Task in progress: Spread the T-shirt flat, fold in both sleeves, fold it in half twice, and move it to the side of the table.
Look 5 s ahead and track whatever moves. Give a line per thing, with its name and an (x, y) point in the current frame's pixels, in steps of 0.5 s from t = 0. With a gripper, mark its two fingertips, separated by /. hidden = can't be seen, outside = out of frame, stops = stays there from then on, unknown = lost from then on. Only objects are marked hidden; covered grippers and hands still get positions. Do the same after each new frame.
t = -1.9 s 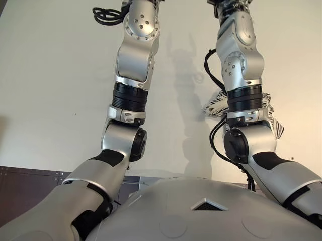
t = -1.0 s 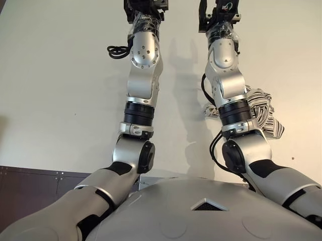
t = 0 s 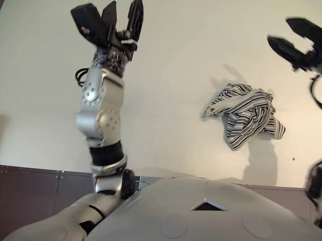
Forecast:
black-and-white striped T-shirt: (246, 113) (212, 97) (174, 93) (178, 87) (183, 80) (228, 110) (231, 115) (234, 120) (233, 107) (231, 95) (230, 91)
left gripper: (115, 2)/(139, 0) (168, 83)/(186, 94) (146, 88)/(160, 99) (154, 103)/(165, 114) (162, 118)/(169, 130) (167, 122)/(171, 132) (162, 118)/(165, 126) (156, 113)/(160, 121) (152, 97)/(159, 104) (150, 83)/(158, 90) (153, 79)/(159, 84)
right gripper: (268, 37)/(286, 20) (222, 103)/(226, 87) (185, 90)/(194, 71) (180, 78)/(190, 59) (175, 65)/(185, 47) (242, 116)/(248, 102) (235, 108)/(240, 97) (228, 99)/(231, 93) (236, 55)/(238, 50) (242, 19)/(243, 15) (240, 14)/(241, 9)

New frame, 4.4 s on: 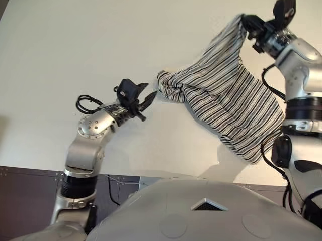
black-and-white striped T-shirt: (231, 96) (231, 92) (230, 87) (229, 83) (201, 41) (197, 32) (204, 35) (187, 111) (187, 111) (186, 84) (185, 77)
left gripper: (149, 83)/(157, 91) (152, 80)/(159, 86) (156, 77)/(160, 80) (159, 73)/(162, 75) outside outside (89, 15)/(94, 23) (122, 146)/(128, 155) (109, 80)/(122, 88) (131, 74)/(142, 84) (138, 96)/(148, 108)
right gripper: (242, 20)/(243, 16) (240, 15)/(241, 10) (238, 10)/(240, 5) (236, 5)/(238, 0) outside outside outside (235, 175)/(240, 165) (230, 115)/(239, 105) (220, 67)/(234, 58) (220, 95)/(230, 82)

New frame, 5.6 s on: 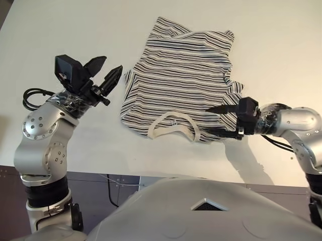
black-and-white striped T-shirt: (184, 82) (186, 92) (186, 94) (186, 95) (187, 97) (186, 99) (186, 101) (184, 101) (184, 97) stops
left gripper: (106, 57)/(122, 65) (138, 115)/(147, 127) (131, 106)/(138, 119) (111, 81)/(121, 93) (101, 69)/(114, 81) (115, 78)/(126, 90) (128, 87)/(137, 99) (134, 88)/(142, 100) (131, 79)/(140, 92) (125, 75)/(134, 87) (117, 98)/(122, 110)
right gripper: (203, 130)/(205, 110) (238, 126)/(244, 110) (223, 125)/(229, 110) (210, 123)/(216, 108) (216, 113)/(223, 99) (217, 97)/(226, 83) (217, 80)/(229, 68) (214, 71)/(227, 58) (215, 58)/(229, 44) (222, 46)/(238, 32) (233, 66)/(250, 51)

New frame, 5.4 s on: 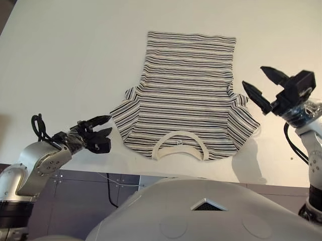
left gripper: (111, 116)/(112, 129) (114, 109)/(114, 122) (115, 107)/(114, 117) (116, 109)/(115, 113) (119, 93)/(125, 101) (122, 77)/(134, 88) (96, 77)/(114, 84) (63, 85)/(83, 83) (67, 82)/(87, 81) (68, 81)/(88, 81) (71, 79)/(91, 80)
right gripper: (242, 81)/(260, 67) (232, 71)/(250, 58) (224, 65)/(242, 52) (221, 67)/(240, 53) (231, 74)/(249, 58) (241, 81)/(258, 64) (248, 105)/(258, 88) (252, 132)/(253, 117) (254, 126)/(254, 116) (251, 119)/(250, 114) (235, 113)/(233, 108)

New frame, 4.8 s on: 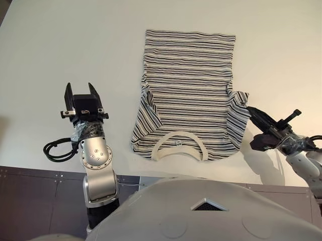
black-and-white striped T-shirt: (189, 96) (186, 96) (186, 95) (186, 95) (187, 93) (188, 89) (189, 85) (190, 79) (192, 79) (204, 85) (181, 109)
left gripper: (69, 82)/(89, 82) (78, 77)/(97, 81) (99, 88)/(111, 98) (129, 118)/(130, 132) (139, 114)/(137, 127) (136, 87)/(137, 96) (136, 63)/(138, 69) (141, 51)/(145, 57) (122, 47)/(135, 51) (81, 61)/(92, 60) (87, 83)/(98, 82)
right gripper: (249, 112)/(247, 106) (224, 115)/(226, 108) (218, 124)/(221, 114) (221, 143)/(221, 129) (227, 133)/(226, 120) (234, 104)/(234, 94) (238, 76)/(239, 69) (229, 56)/(233, 49) (223, 58)/(234, 47) (246, 85)/(252, 70) (199, 139)/(200, 124)

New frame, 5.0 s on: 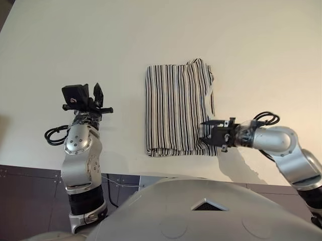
black-and-white striped T-shirt: (181, 109) (181, 109) (181, 109) (181, 109) (178, 120) (181, 92) (173, 92) (170, 88) (169, 85) (218, 80) (301, 72)
left gripper: (87, 83)/(98, 82) (115, 109)/(121, 117) (143, 137)/(142, 149) (158, 142)/(154, 152) (154, 156)/(153, 162) (150, 75)/(154, 81) (140, 83)/(143, 89) (132, 66)/(137, 71) (107, 59)/(116, 62) (78, 54)/(88, 54) (53, 45)/(64, 44)
right gripper: (199, 139)/(200, 124) (213, 135)/(213, 120) (221, 151)/(217, 141) (214, 148)/(211, 143) (212, 156)/(208, 151) (218, 76)/(219, 69) (209, 79)/(208, 72) (203, 69)/(207, 60) (180, 63)/(187, 50) (210, 61)/(221, 49) (286, 59)/(301, 50)

